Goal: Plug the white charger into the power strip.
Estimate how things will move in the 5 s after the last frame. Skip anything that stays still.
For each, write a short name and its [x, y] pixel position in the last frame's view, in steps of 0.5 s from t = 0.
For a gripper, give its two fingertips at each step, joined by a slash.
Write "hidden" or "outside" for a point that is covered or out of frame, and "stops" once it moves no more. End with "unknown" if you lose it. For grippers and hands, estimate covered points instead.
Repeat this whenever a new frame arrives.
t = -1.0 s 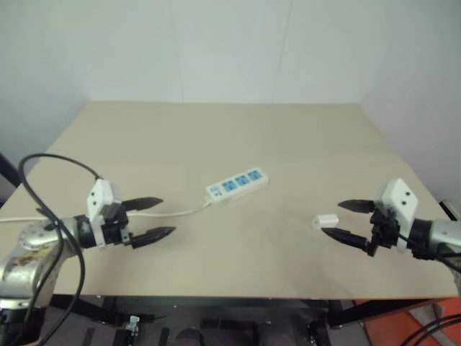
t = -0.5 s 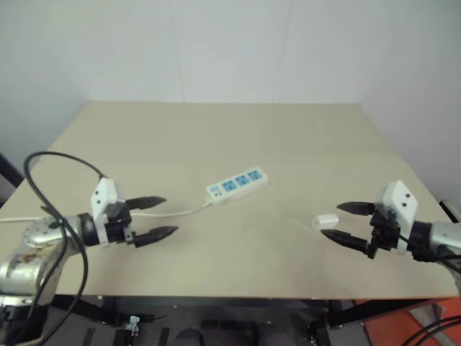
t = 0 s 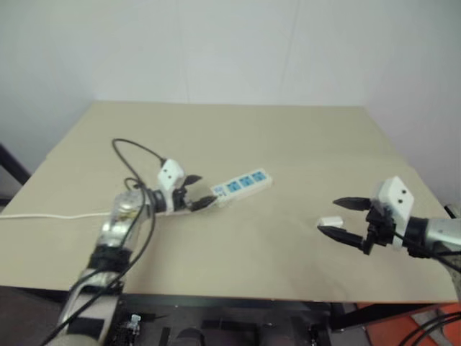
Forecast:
white power strip with blue sockets: [241, 187] [240, 198] [238, 213] [237, 230] [238, 230] [242, 232] [247, 240] [251, 247] stops
white charger: [329, 223] [329, 223] [329, 223] [329, 223] [330, 223] [332, 225] [332, 225] [332, 225] [331, 225] [328, 225] [301, 217]
left gripper: [202, 177]/[218, 197] [210, 192]/[223, 213] [207, 207]/[217, 231] [208, 221]/[213, 251] [214, 218]/[219, 246] [220, 222]/[223, 250] [225, 226]/[226, 254] [228, 230]/[229, 257] stops
right gripper: [332, 202]/[316, 226] [329, 200]/[313, 226] [328, 199]/[311, 225] [322, 200]/[306, 227] [321, 197]/[305, 225] [321, 198]/[306, 225] [322, 198]/[311, 227] [326, 206]/[322, 236] [328, 212]/[324, 237] [328, 218]/[325, 235] [299, 211]/[293, 223]

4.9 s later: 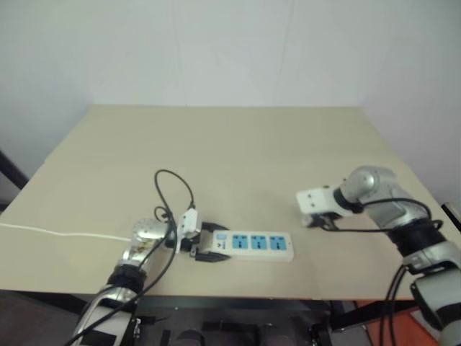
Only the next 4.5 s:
white charger: [313, 219] [251, 208] [232, 224] [235, 225] [238, 226] [243, 231] [248, 234] [246, 233] stops
left gripper: [230, 230]/[231, 257] [231, 230]/[232, 257] [231, 230]/[233, 257] [231, 230]/[233, 257] [231, 230]/[233, 257] [235, 232]/[236, 260] [236, 233]/[237, 260] [224, 228]/[226, 257] [213, 223]/[215, 255] [201, 218]/[203, 251]
right gripper: [312, 214]/[307, 226] [245, 200]/[240, 212] [226, 217]/[221, 227] [229, 217]/[224, 229] [232, 218]/[227, 229] [238, 223]/[233, 236] [243, 225]/[238, 239] [250, 221]/[245, 241] [258, 217]/[253, 244] [277, 207]/[270, 236]

